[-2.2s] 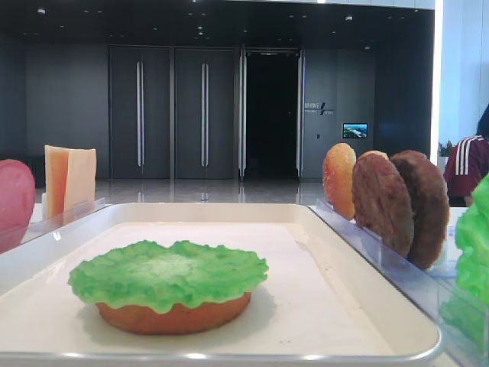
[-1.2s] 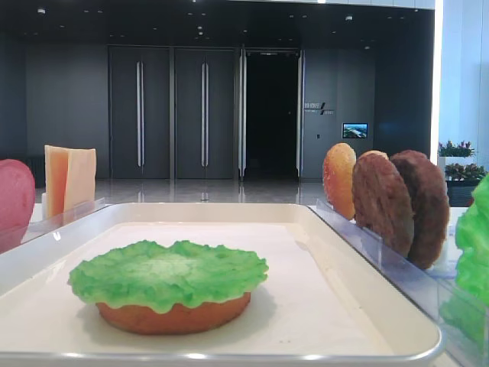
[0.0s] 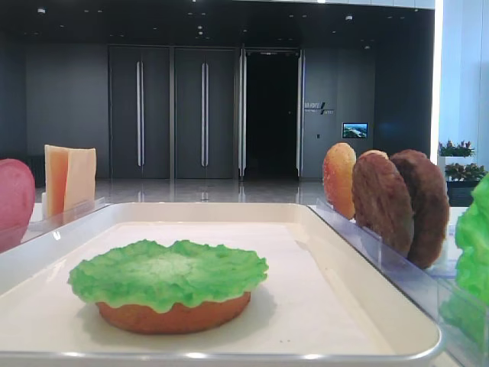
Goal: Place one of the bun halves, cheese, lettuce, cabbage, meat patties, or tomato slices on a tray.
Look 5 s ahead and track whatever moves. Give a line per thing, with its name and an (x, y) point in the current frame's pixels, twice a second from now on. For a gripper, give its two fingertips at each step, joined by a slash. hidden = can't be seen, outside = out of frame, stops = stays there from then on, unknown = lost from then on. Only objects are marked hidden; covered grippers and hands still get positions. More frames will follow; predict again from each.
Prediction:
robot's left gripper: outside outside outside outside outside/(49, 103) (36, 115)/(97, 116) (4, 141)/(70, 145) outside/(59, 150) outside/(58, 150) outside/(57, 150) outside/(34, 172)

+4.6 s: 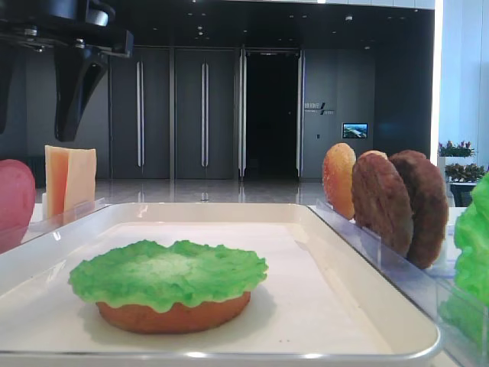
red tomato slice: (12, 205) (12, 205) (12, 205) (12, 205) (13, 205) (13, 180) (41, 125) (115, 95) (146, 128) (167, 177) (189, 226)
robot's left gripper: outside/(56, 151) outside/(33, 180) outside/(29, 195) outside/(35, 204) (7, 195)/(13, 197) (5, 178)/(11, 180) (20, 65)/(26, 65) (107, 64)/(113, 60) (144, 119)/(149, 113) (176, 171)/(182, 166) (186, 200)/(191, 196)

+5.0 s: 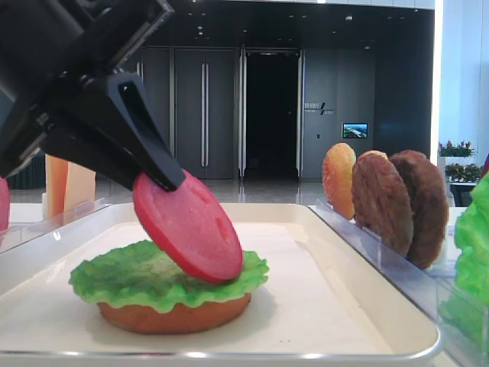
red tomato slice: (189, 226) (180, 235) (165, 256) (160, 266) stops
robot's left gripper: (186, 200)/(191, 196) (177, 210)/(194, 195) (78, 214)/(159, 159) (78, 113)/(145, 71) outside outside stops

